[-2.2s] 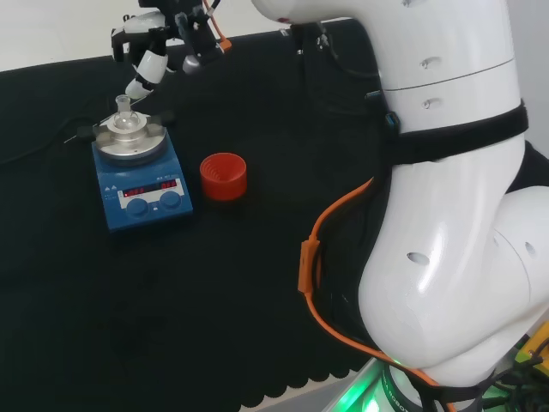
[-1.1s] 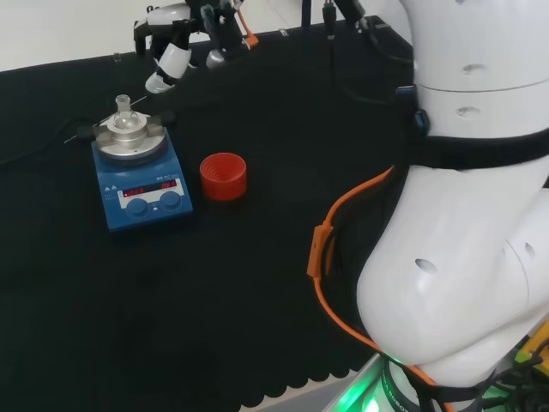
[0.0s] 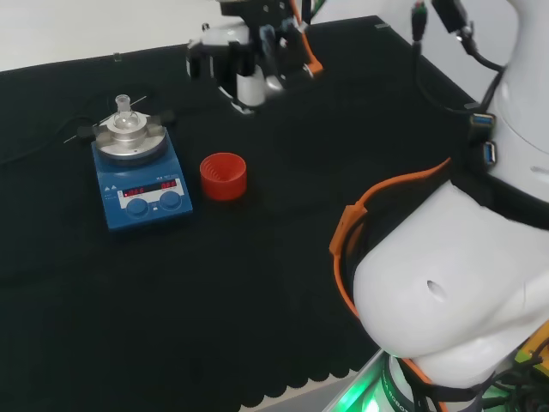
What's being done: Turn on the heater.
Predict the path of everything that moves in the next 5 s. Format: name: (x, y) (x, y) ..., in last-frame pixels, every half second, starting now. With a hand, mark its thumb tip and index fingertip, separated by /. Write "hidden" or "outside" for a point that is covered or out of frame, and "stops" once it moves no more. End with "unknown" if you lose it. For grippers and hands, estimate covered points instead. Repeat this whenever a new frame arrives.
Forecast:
black and white robot hand: (194, 76)/(215, 78) (201, 100)/(226, 106) (207, 125)/(236, 134) (211, 146)/(242, 159) (200, 158)/(231, 172) (190, 169)/(220, 182) (174, 148)/(201, 160) (161, 140)/(190, 154) (124, 141)/(154, 155) (107, 150)/(136, 163) (98, 161)/(125, 172)

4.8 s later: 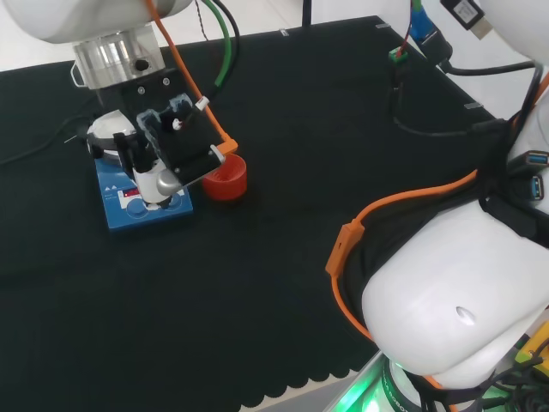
black and white robot hand: (97, 156)/(125, 168) (103, 164)/(128, 175) (118, 158)/(142, 169) (126, 157)/(148, 167) (133, 158)/(152, 168) (135, 161)/(154, 169) (131, 169)/(151, 177) (132, 168)/(152, 177) (128, 161)/(147, 171) (124, 161)/(142, 170) (119, 162)/(138, 170)

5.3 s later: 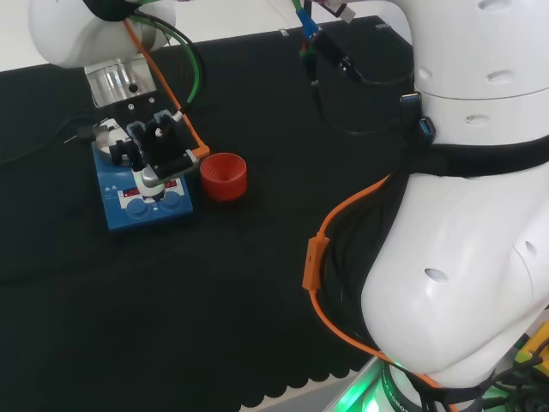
black and white robot hand: (117, 163)/(136, 171) (122, 170)/(139, 179) (125, 179)/(142, 189) (125, 186)/(142, 197) (124, 191)/(140, 201) (126, 196)/(142, 204) (128, 201)/(144, 208) (128, 204)/(143, 211) (124, 206)/(139, 213) (125, 206)/(139, 213) (131, 207)/(145, 214)

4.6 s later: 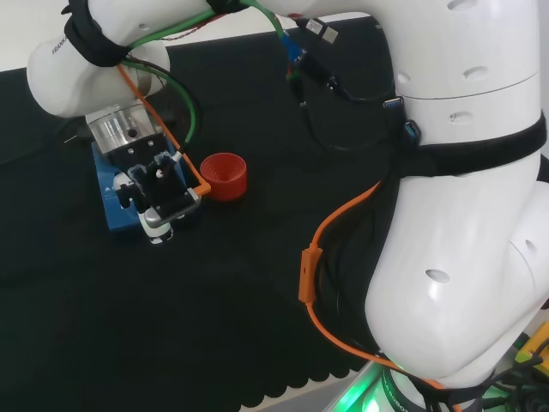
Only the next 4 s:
black and white robot hand: (125, 206)/(140, 213) (133, 208)/(147, 214) (132, 209)/(145, 215) (133, 209)/(147, 215) (134, 210)/(148, 215) (131, 207)/(147, 214) (129, 206)/(147, 214) (140, 208)/(156, 212) (142, 174)/(161, 181)

